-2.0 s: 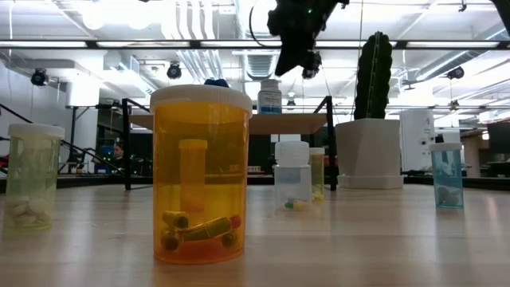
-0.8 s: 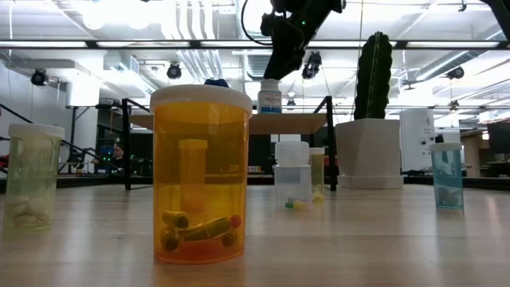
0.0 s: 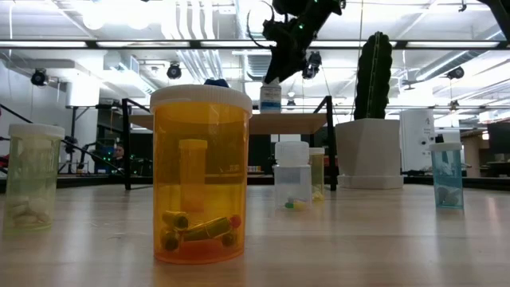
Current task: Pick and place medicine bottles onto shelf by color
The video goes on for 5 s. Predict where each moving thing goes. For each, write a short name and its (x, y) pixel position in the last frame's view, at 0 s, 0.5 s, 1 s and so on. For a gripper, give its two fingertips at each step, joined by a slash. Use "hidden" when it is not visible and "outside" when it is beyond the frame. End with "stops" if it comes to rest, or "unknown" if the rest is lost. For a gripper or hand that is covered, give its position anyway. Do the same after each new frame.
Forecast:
white bottle with blue label: (271, 96) (277, 101) (281, 105) stops
pale yellow pill bottle: hidden hidden hidden hidden hidden hidden hidden hidden (45, 109) (93, 97) (154, 81)
robot's left gripper: outside outside outside outside (39, 60)/(39, 60) (33, 116)/(41, 108) (33, 141)/(40, 135) (32, 151)/(38, 147) (35, 121)/(37, 115) (135, 50)/(139, 44) (164, 67)/(168, 63)
robot's right gripper: (267, 84)/(271, 88) (276, 97)/(280, 101) (273, 94)/(280, 100) (266, 22)/(271, 37) outside/(271, 4) stops

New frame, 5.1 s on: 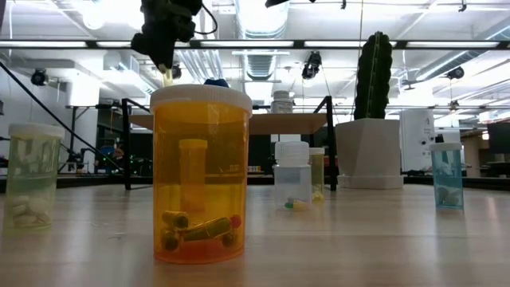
pale yellow pill bottle: (166, 78) (150, 97) (147, 100) stops
robot's left gripper: (162, 70)/(166, 67) (147, 88)/(151, 85) (144, 90)/(148, 88) (145, 88)/(152, 83) (164, 45)/(171, 36) outside outside outside outside outside outside
robot's right gripper: outside/(268, 4) outside/(268, 4) outside/(269, 10) outside/(269, 12) outside/(262, 7) outside outside outside outside/(250, 33) (202, 98)/(217, 119) (198, 112)/(208, 122)

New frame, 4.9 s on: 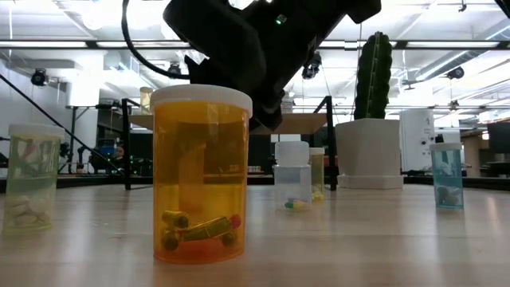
pink pill bottle: (192, 175) (210, 100) (239, 61) (250, 80) (251, 98) (251, 102) stops
robot's left gripper: outside outside outside outside outside outside outside outside outside outside (43, 111)/(36, 84)
robot's right gripper: (197, 111)/(209, 123) (202, 58)/(211, 72) (256, 44)/(263, 49) (249, 79)/(256, 82) (248, 91)/(256, 94) (243, 94)/(256, 99) (235, 43)/(250, 52) outside outside outside outside

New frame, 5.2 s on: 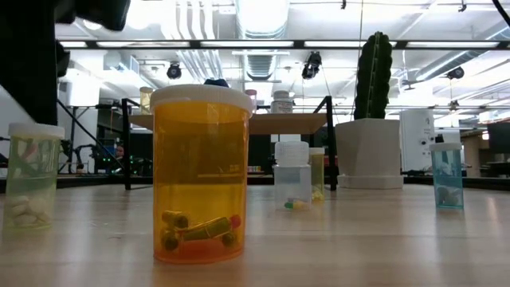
yellow-green bottle with white tablets: (33, 177) (30, 172) hidden hidden hidden hidden (11, 143) hidden hidden hidden hidden
robot's left gripper: (46, 123)/(44, 102) (43, 157)/(47, 145) (15, 138)/outside outside outside outside outside outside outside outside outside

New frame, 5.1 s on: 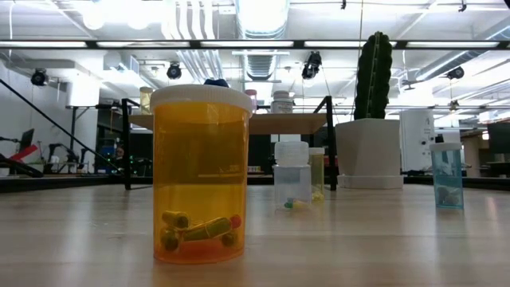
yellow-green bottle with white tablets: hidden hidden hidden hidden (248, 36) (273, 57) (281, 84) (276, 98) stops
robot's right gripper: outside outside outside outside (240, 44)/(245, 45) (264, 39)/(268, 43) (279, 81)/(283, 83) (270, 95)/(276, 96) (269, 107)/(278, 108) (266, 87)/(278, 89) (264, 38)/(275, 43)

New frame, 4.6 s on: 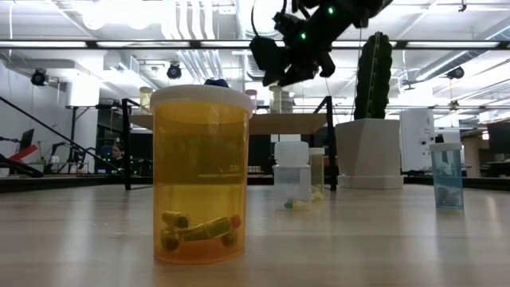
robot's left gripper: outside outside outside outside outside outside outside outside outside outside (169, 24)/(172, 17)
robot's right gripper: (266, 83)/(278, 86) (259, 21)/(268, 28) outside outside outside outside outside outside outside outside outside

